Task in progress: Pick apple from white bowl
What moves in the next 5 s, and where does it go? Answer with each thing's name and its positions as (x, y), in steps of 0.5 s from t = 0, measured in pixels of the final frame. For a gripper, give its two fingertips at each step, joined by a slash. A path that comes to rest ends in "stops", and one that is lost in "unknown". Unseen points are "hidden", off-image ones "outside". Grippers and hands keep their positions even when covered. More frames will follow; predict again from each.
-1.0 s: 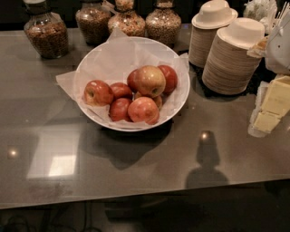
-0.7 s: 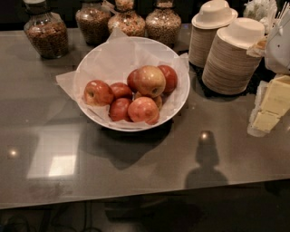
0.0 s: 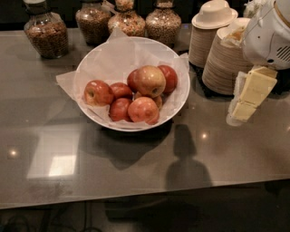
robot gripper with yellow fingers: (233, 122)/(222, 43) (216, 115)/(201, 38) (211, 113)/(194, 37) (196, 109)/(180, 35) (180, 107)/(163, 37) (163, 105)/(145, 41) (147, 103)/(126, 44) (150, 108)/(124, 38) (135, 112)/(109, 42) (119, 113)/(94, 55) (113, 115)/(87, 60)

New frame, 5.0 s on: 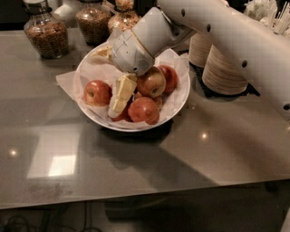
red apple: (98, 94) (98, 94) (98, 94) (99, 93) (99, 93) (100, 92) (100, 92) (100, 92) (100, 92) (103, 85) (110, 78)
yellow-red apple: (150, 81) (151, 81) (152, 82) (152, 82) (154, 82) (156, 83) (158, 84) (166, 92) (169, 96) stops
robot gripper with yellow fingers: (113, 115)/(87, 60) (110, 113)/(85, 62) (107, 111)/(85, 66) (107, 109)/(85, 67) (106, 108)/(87, 70) (105, 107)/(89, 74) (103, 106)/(91, 78) (103, 106)/(91, 78) (103, 106)/(91, 77) (104, 97)/(93, 68) (113, 92)/(99, 61)

